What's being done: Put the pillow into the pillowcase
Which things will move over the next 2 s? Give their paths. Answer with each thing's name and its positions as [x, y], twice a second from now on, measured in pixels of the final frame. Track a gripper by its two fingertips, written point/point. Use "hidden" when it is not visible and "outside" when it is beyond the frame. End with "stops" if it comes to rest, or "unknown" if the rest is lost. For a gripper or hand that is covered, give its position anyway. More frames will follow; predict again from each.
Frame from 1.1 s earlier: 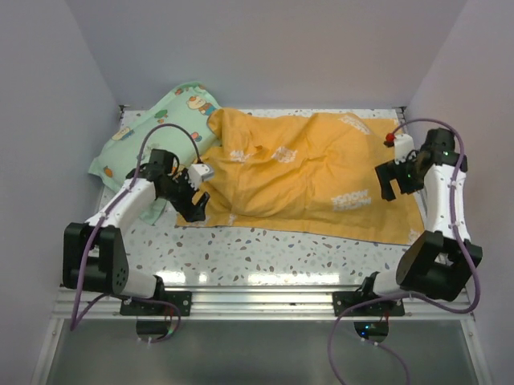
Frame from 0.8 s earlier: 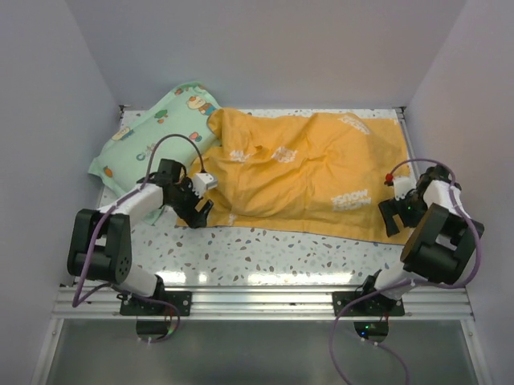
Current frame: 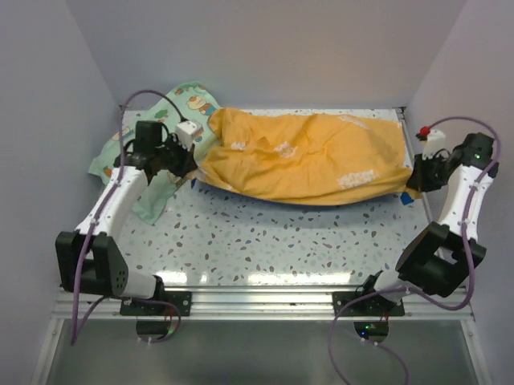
yellow and blue Mickey pillowcase: [305, 158] [313, 161] [319, 207] [312, 209] [312, 209]
robot's left gripper: [196, 166]/[196, 166] [157, 125]/[157, 125] [200, 121]/[200, 121] [190, 80]/[215, 88] [170, 144]/[195, 152]
robot's right gripper: [409, 184]/[409, 184] [476, 134]/[477, 134] [441, 134]/[441, 134] [408, 115]/[437, 115] [380, 167]/[406, 162]

